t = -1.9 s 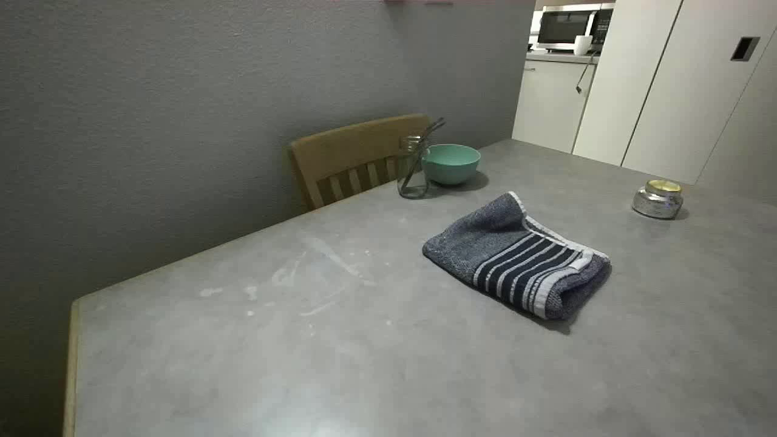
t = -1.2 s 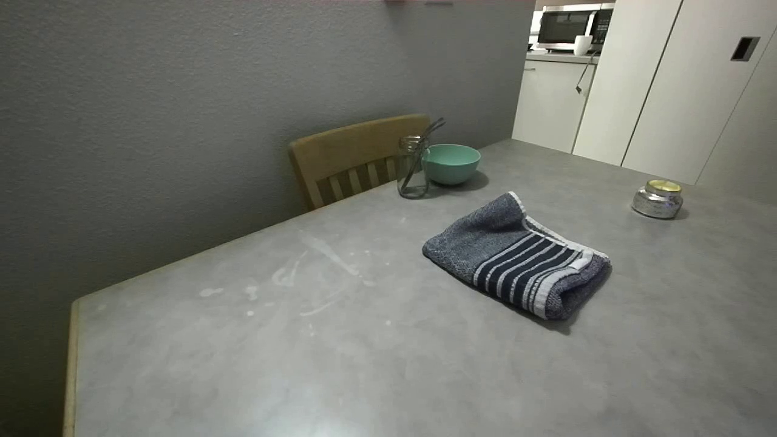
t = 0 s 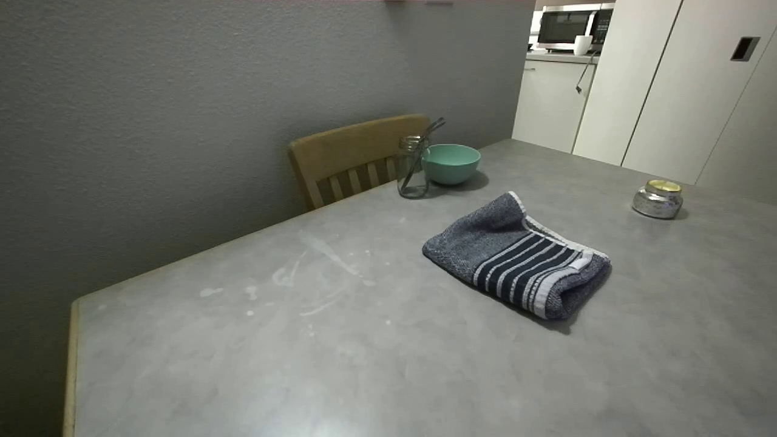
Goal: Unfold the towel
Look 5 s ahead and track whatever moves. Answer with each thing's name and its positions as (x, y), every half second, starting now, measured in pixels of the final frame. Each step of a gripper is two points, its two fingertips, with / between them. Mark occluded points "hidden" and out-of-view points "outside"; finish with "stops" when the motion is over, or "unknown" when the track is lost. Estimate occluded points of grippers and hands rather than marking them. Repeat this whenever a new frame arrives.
gripper: outside (646, 31)/(636, 39) (650, 21)/(639, 27) (647, 23)/(633, 29) (603, 66)/(567, 70) (585, 131)/(556, 136) (584, 132)/(555, 137) (581, 143)/(562, 152) (541, 173)/(529, 183) (534, 177)/(525, 189) (531, 177)/(534, 196)

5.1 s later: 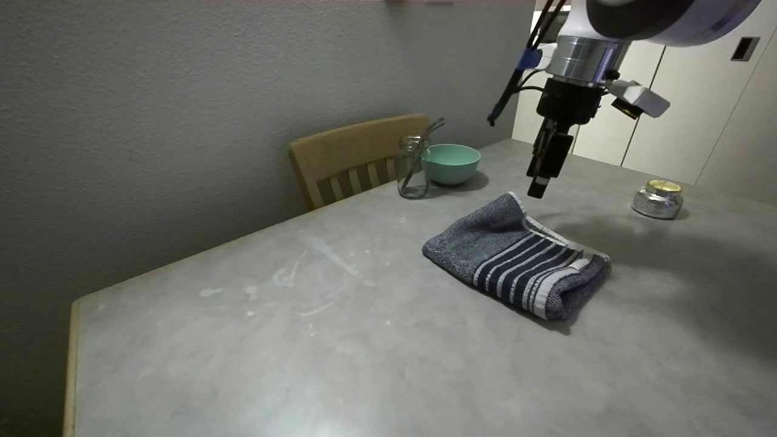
blue striped towel: (517, 259) (517, 259) (517, 259) (516, 259) (516, 258) (515, 255) (511, 252) (507, 249) (503, 248) (493, 258) (489, 262)
gripper: (531, 176)/(534, 195) (517, 174)/(525, 194) (505, 193)/(512, 211) (496, 195)/(501, 209) (502, 199)/(504, 204) (512, 197)/(512, 198) (488, 180)/(487, 181) (459, 174)/(458, 175) (441, 177)/(439, 178) (418, 174)/(417, 175) (404, 194)/(403, 194)

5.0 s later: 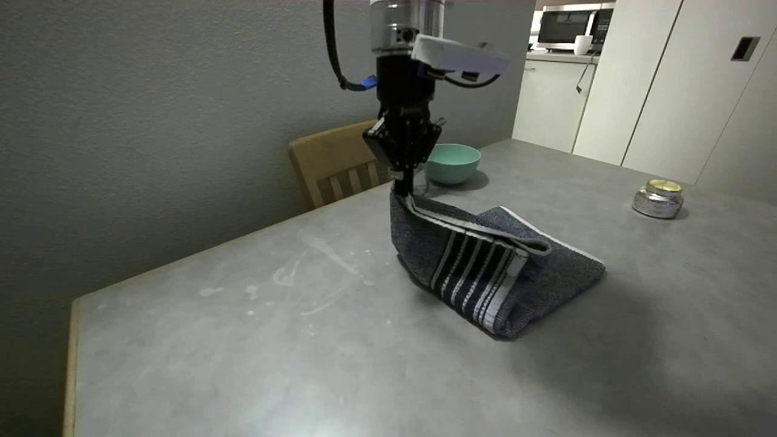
blue striped towel: (489, 262) (486, 266) (473, 273) (461, 282) (453, 288) (450, 290) (450, 290) (450, 290) (450, 290) (450, 290) (464, 284)
gripper: (404, 194)/(403, 194) (381, 199)/(379, 199) (362, 207)/(361, 208) (349, 226)/(345, 228) (364, 219)/(335, 231) (392, 167)/(374, 182) (429, 150)/(419, 162) (454, 161)/(440, 172) (470, 181)/(452, 193) (490, 207)/(469, 219) (508, 230)/(497, 235)

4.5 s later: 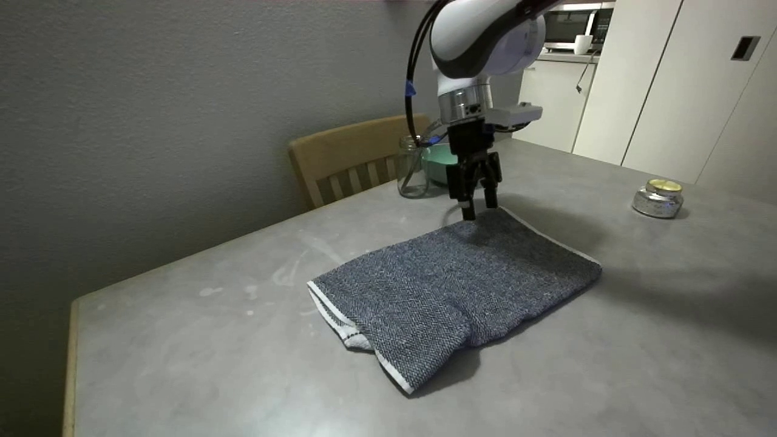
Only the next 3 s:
blue striped towel: (450, 290) (465, 284) (480, 278) (491, 272) (484, 267) (475, 265) (474, 263)
gripper: (491, 208)/(471, 220) (509, 232)/(498, 236) (525, 239)/(525, 239) (549, 227)/(549, 227) (519, 214)/(519, 214) (500, 204)/(500, 205) (508, 151)/(497, 168)

